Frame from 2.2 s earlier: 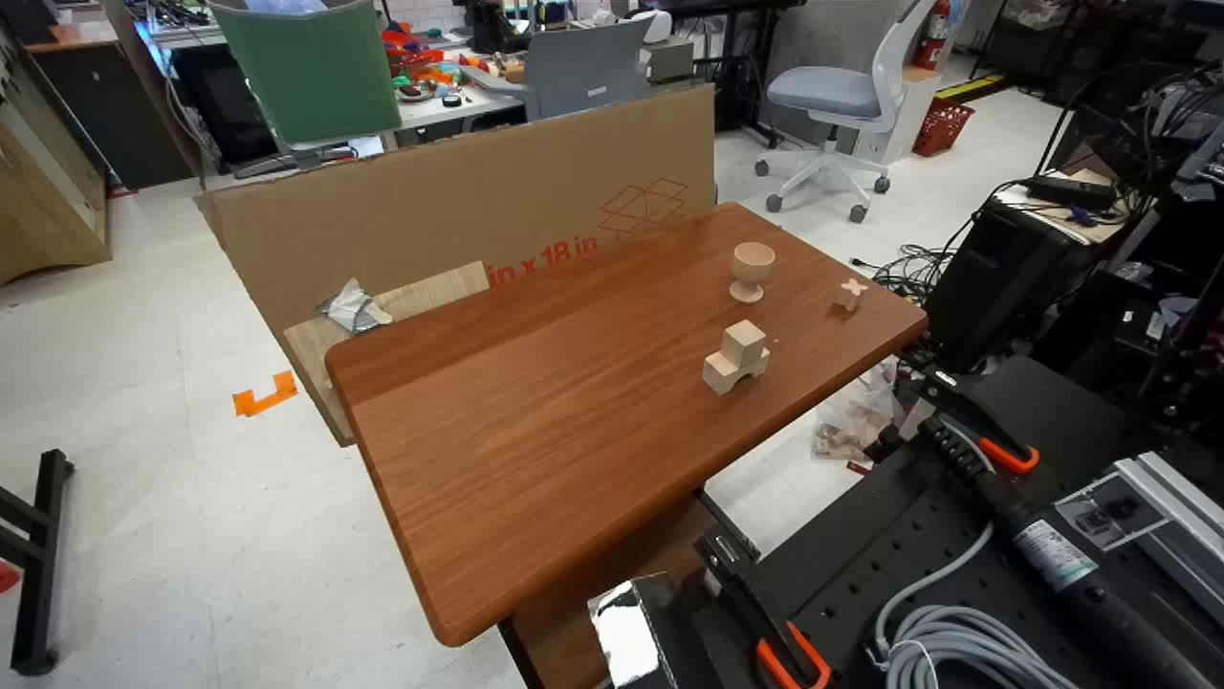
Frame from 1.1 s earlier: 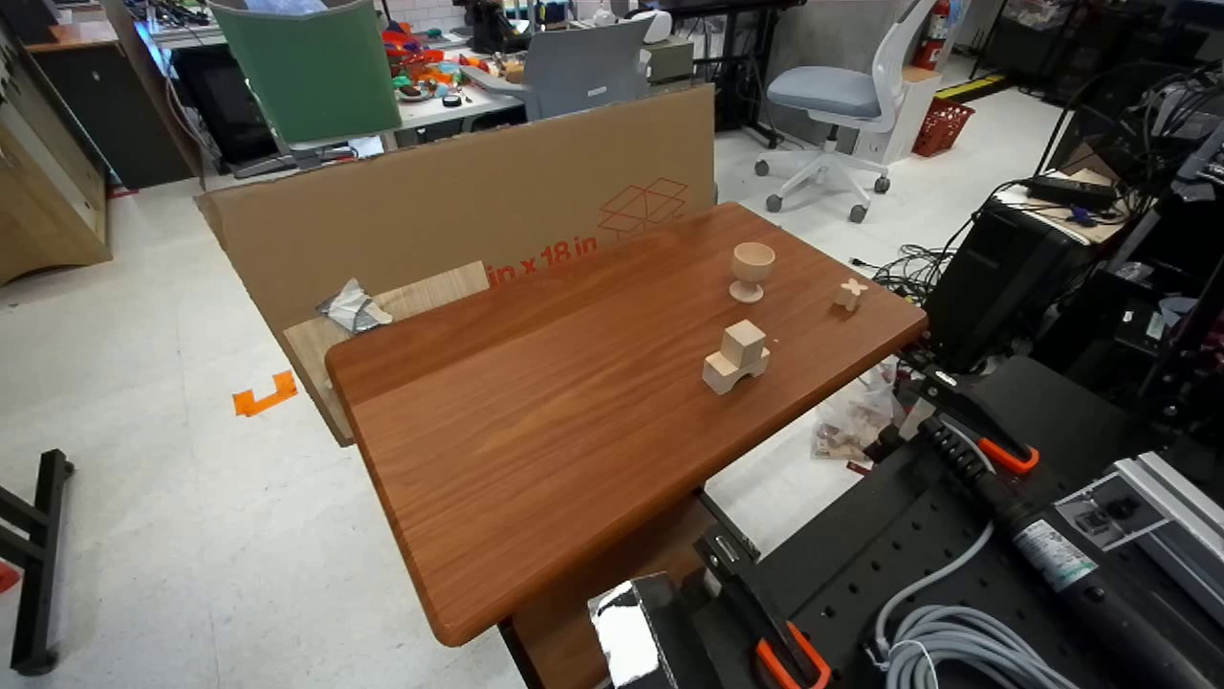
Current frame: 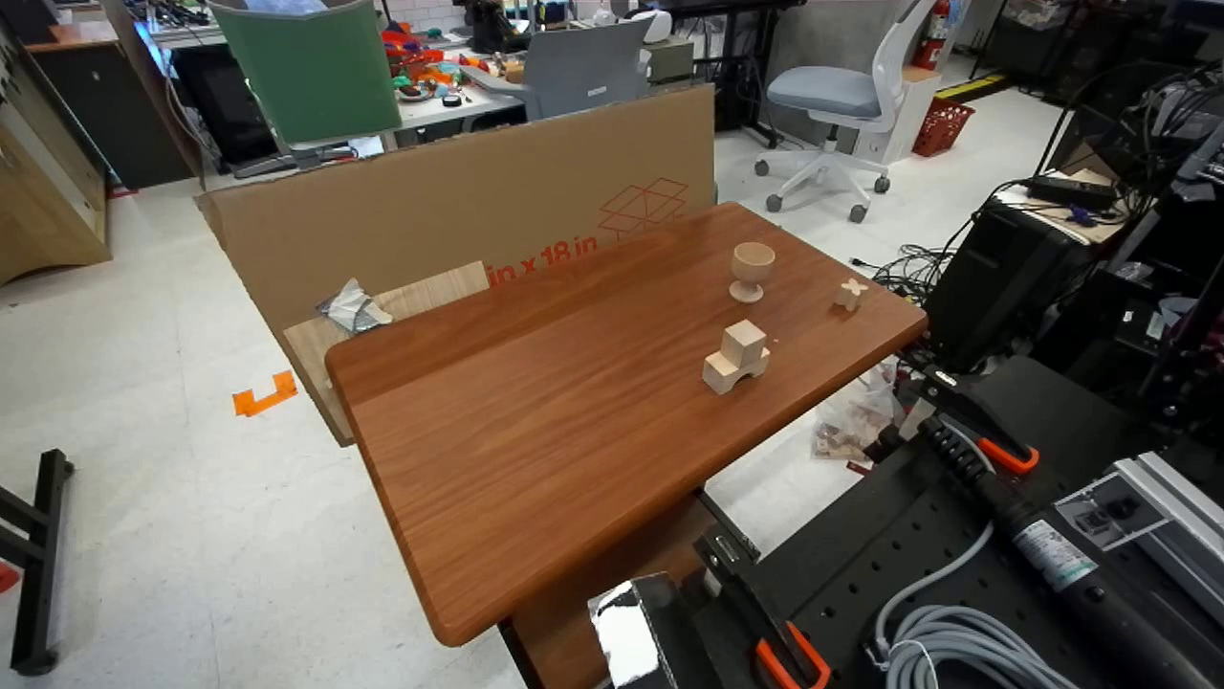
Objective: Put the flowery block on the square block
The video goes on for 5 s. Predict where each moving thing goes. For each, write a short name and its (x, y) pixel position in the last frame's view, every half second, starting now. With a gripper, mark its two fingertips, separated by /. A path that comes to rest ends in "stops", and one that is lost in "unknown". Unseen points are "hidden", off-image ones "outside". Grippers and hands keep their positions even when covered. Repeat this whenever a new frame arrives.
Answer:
flower-shaped wooden block: (849, 295) (849, 295) (849, 295) (849, 295) (849, 295) (849, 295) (849, 295) (849, 295) (849, 295) (841, 273) (845, 221)
gripper: outside (992, 11)/outside (959, 101)/(884, 113) (954, 165)/(887, 189) (918, 218)/(851, 236) (916, 235)/(852, 253) (897, 261)/(836, 281) (884, 278)/(827, 299) (865, 293)/(834, 306) (846, 275)/(829, 281) (849, 221)/(828, 225)

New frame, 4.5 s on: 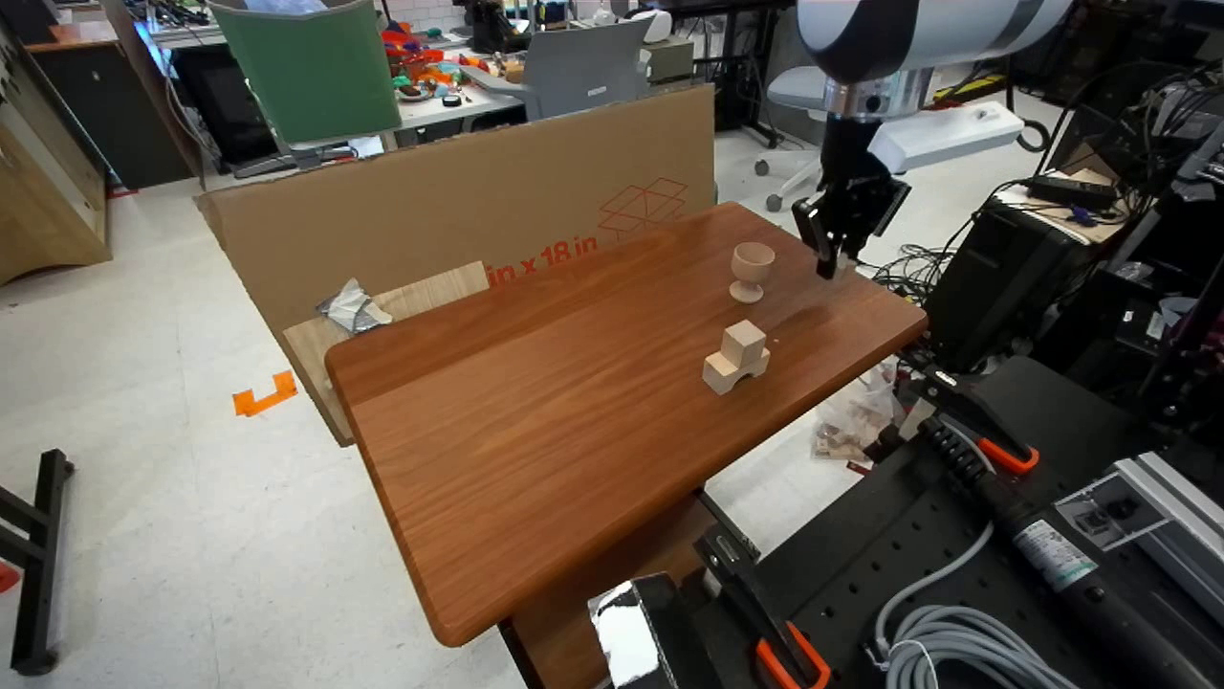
flower-shaped wooden block: (840, 270) (845, 218) (827, 231) (808, 250) (788, 268) (785, 287) (781, 306) (777, 321) (767, 318) (760, 318) (757, 322)
gripper: (845, 270)/(827, 277) (849, 219)/(828, 223) (816, 225)/(791, 229) (790, 246)/(763, 251) (793, 269)/(767, 275) (795, 287)/(772, 296) (787, 303)/(767, 313) (780, 317)/(764, 329) (770, 310)/(755, 323) (768, 304)/(744, 324) (786, 265)/(731, 300)

